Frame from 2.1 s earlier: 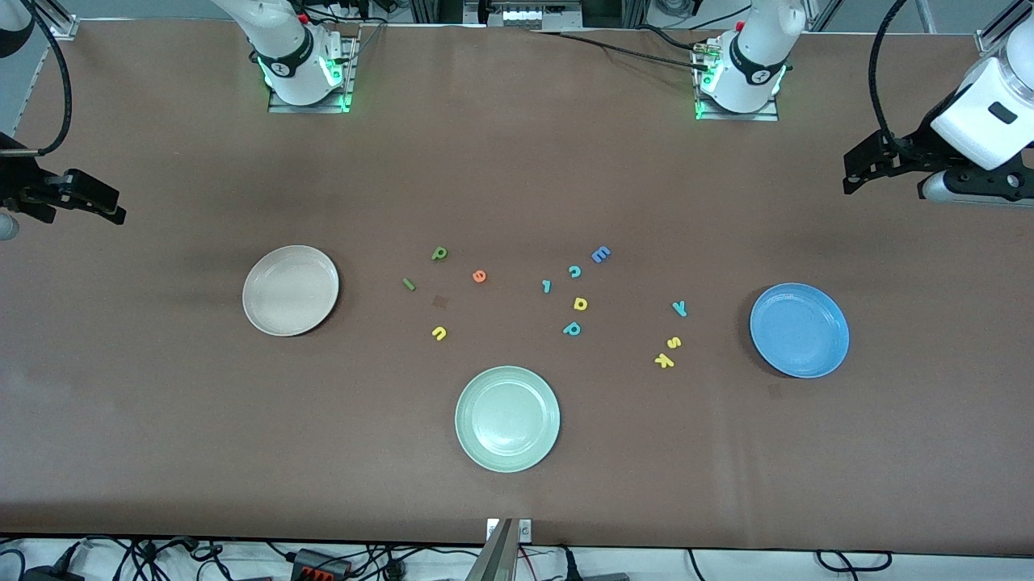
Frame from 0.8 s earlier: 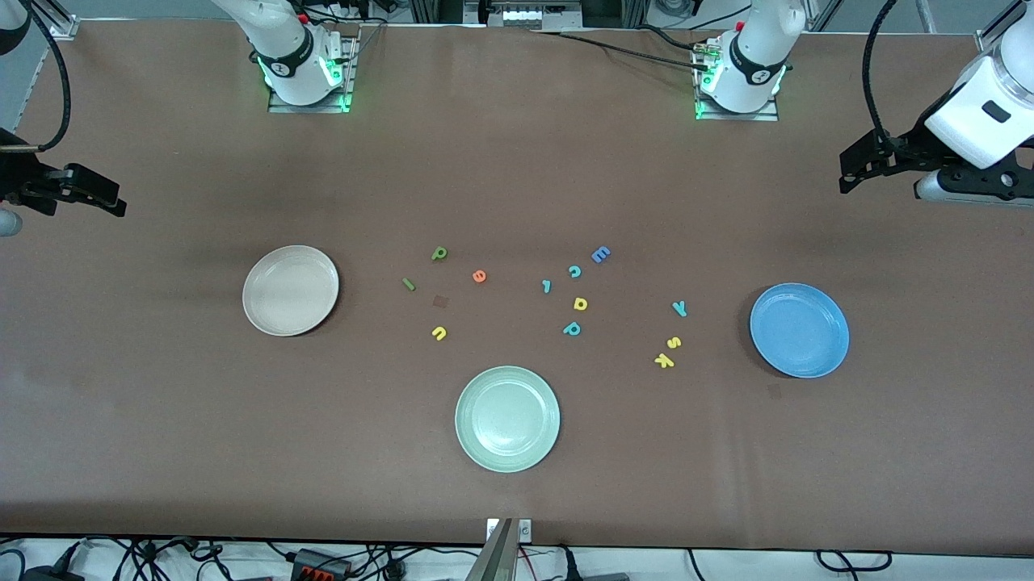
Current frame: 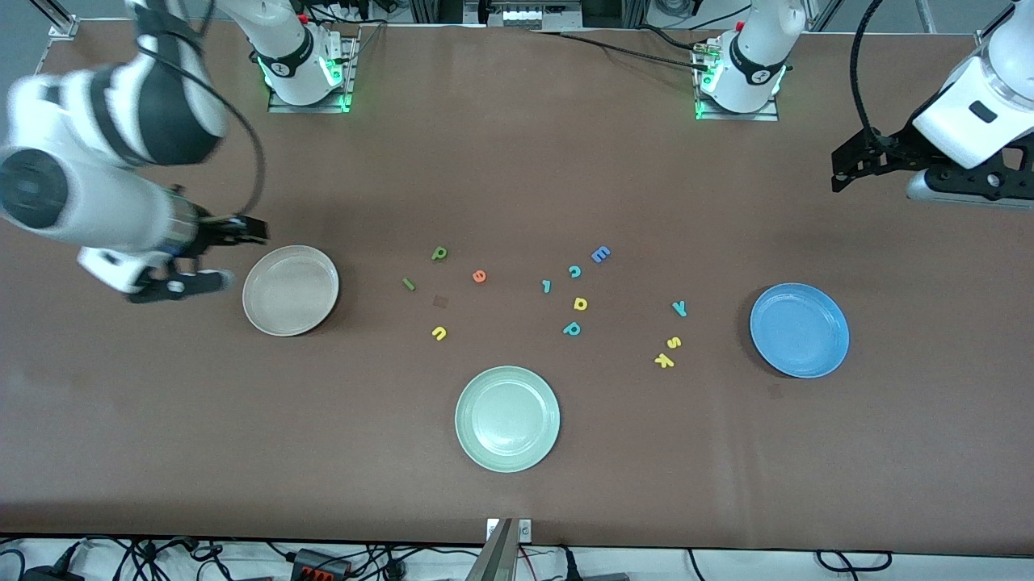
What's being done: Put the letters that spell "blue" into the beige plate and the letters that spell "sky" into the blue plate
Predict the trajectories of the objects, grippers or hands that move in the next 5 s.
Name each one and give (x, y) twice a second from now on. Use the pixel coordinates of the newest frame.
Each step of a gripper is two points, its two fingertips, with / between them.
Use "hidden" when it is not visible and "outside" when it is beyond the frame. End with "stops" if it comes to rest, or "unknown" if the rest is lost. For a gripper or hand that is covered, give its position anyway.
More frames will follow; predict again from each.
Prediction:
robot's left gripper: (836, 187)/(904, 193) (771, 218)/(830, 228) (729, 289)/(780, 298) (691, 333)/(738, 346) (679, 323)/(716, 340) (669, 332)/(703, 350) (654, 327)/(686, 346) (660, 330)/(691, 349) (661, 331)/(688, 348) (666, 335)/(683, 347) (670, 339)/(678, 345)
robot's right gripper: (201, 248)/(256, 240) (302, 264)/(349, 251) (355, 280)/(392, 264) (385, 293)/(414, 279) (392, 295)/(414, 284) (401, 293)/(413, 288) (405, 294)/(408, 292) (349, 304)/(354, 303) (292, 288)/(296, 288) (288, 289)/(310, 286) (379, 273)/(421, 259)

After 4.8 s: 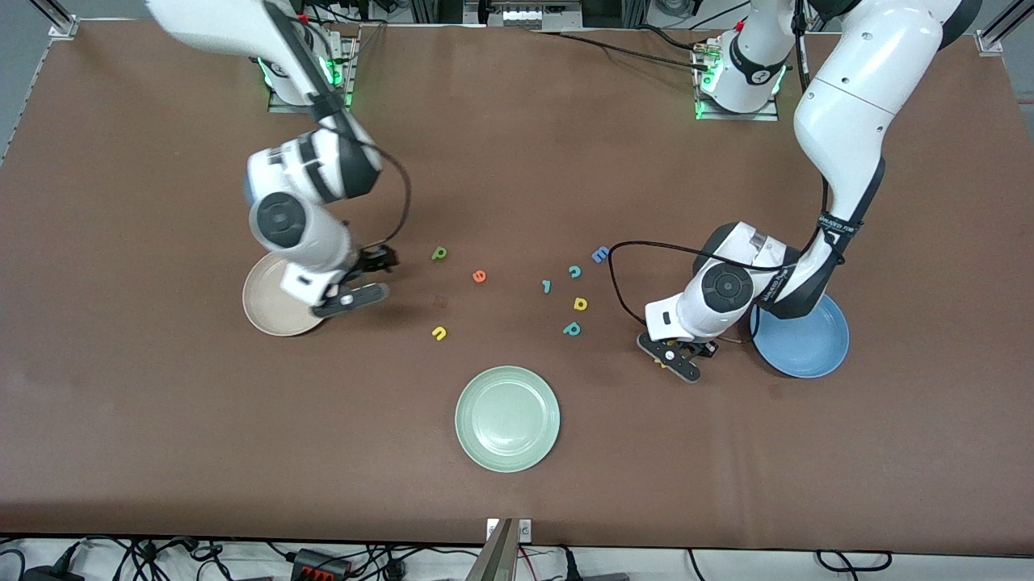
robot's left gripper: (668, 338)/(679, 345) (675, 341)/(683, 347) (702, 339)/(711, 345) (774, 308)/(784, 312) (767, 300)/(792, 308) (697, 295)/(741, 296) (663, 299)/(704, 298) (658, 303)/(694, 302) (665, 304)/(688, 303) (671, 305)/(682, 305) (702, 303)/(714, 302)
robot's right gripper: (343, 282)/(384, 270) (402, 258)/(444, 256) (420, 250)/(459, 262) (423, 250)/(456, 263) (430, 253)/(453, 263) (431, 253)/(452, 262) (433, 254)/(449, 261) (435, 258)/(445, 263) (376, 277)/(387, 281) (308, 284)/(319, 286) (301, 279)/(326, 283)

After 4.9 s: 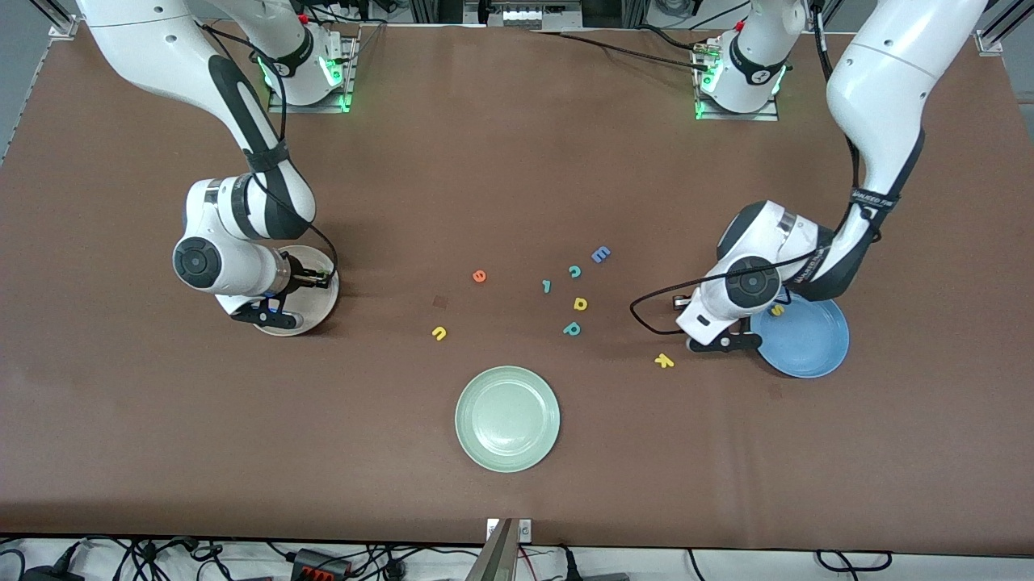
robot's left gripper: (693, 305)/(705, 304) (743, 305)/(756, 305) (764, 314)/(776, 316) (755, 317)/(785, 325) (693, 332)/(739, 337) (654, 351)/(698, 356) (644, 352)/(685, 368) (646, 352)/(677, 364) (653, 355)/(668, 361) (662, 360)/(678, 366) (740, 339)/(758, 343)
robot's right gripper: (306, 279)/(325, 282) (303, 293)/(345, 294) (390, 301)/(432, 306) (412, 312)/(446, 335) (416, 318)/(448, 340) (425, 322)/(444, 338) (431, 328)/(442, 337) (432, 329)/(441, 336) (419, 327)/(430, 332) (359, 299)/(371, 302) (283, 282)/(295, 284)

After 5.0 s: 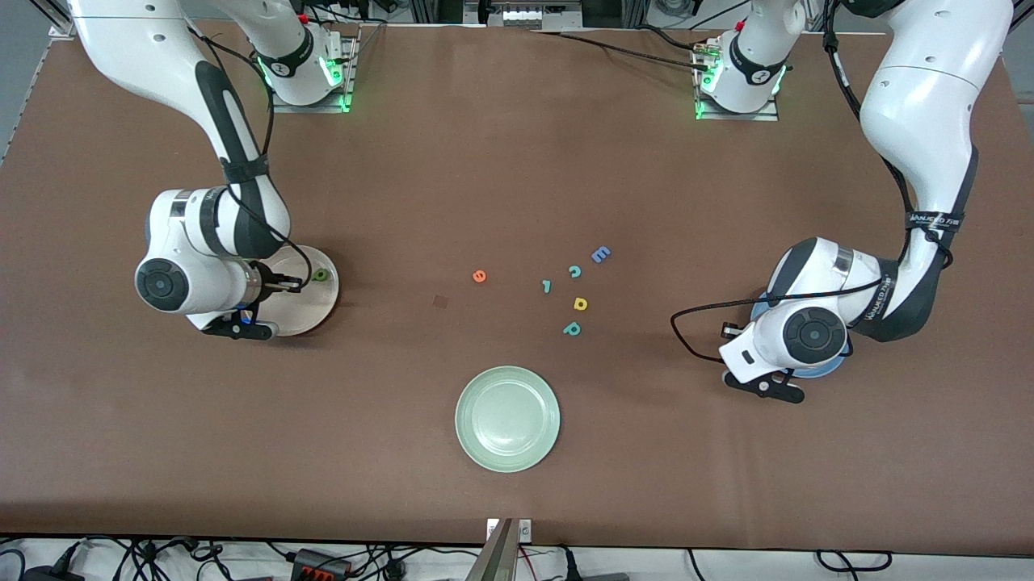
robot's left gripper: (742, 335)/(760, 340) (782, 317)/(800, 321) (800, 318)/(827, 328) (753, 316)/(800, 327) (770, 292)/(828, 295) (815, 253)/(876, 258) (848, 235)/(912, 244) (850, 217)/(914, 225) stops
robot's right gripper: (280, 282)/(292, 283) (269, 284)/(280, 284) (258, 288)/(279, 288) (281, 298)/(325, 293) (386, 287)/(428, 272) (449, 283)/(490, 272) (461, 286)/(501, 275) (466, 283)/(498, 275) (474, 283)/(492, 278) stops

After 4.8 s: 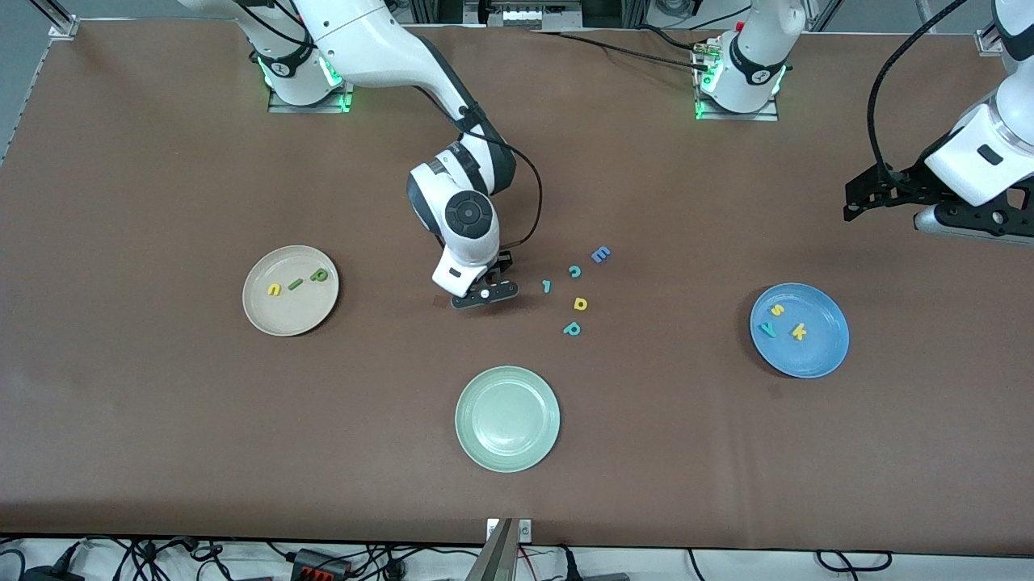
robot's right gripper: (469, 279)/(488, 275) (470, 279)/(487, 276) (473, 279)/(485, 276) (435, 301)/(448, 299) (350, 300)/(364, 299) (302, 282)/(315, 282) (291, 273)/(303, 272) (277, 277)/(311, 274) (204, 304)/(255, 301) (143, 301)/(200, 300) (73, 285)/(135, 285)

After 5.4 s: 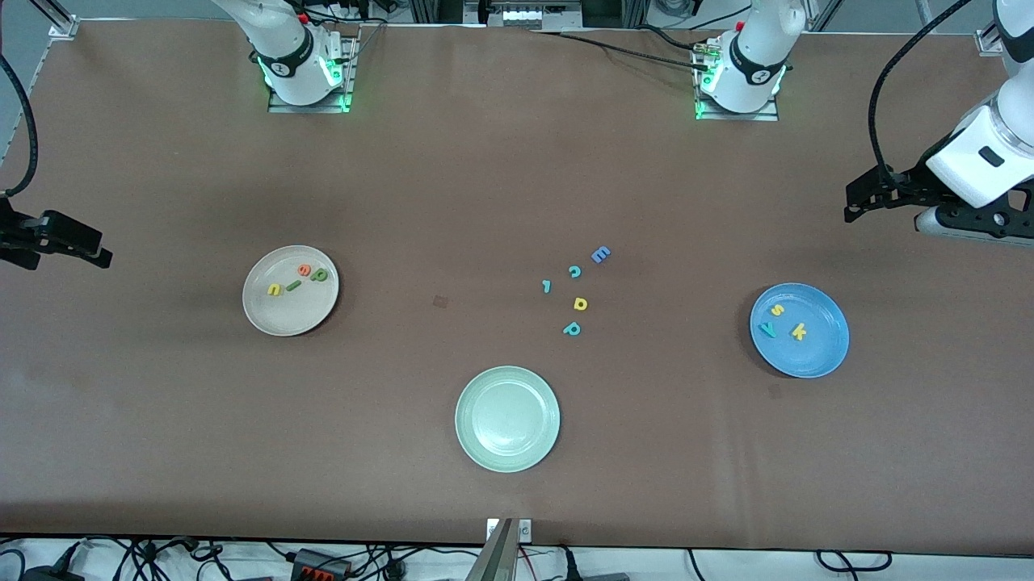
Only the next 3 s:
robot's right gripper: (43, 264)/(109, 262) (58, 250)/(122, 251) (69, 220)/(131, 220) stops

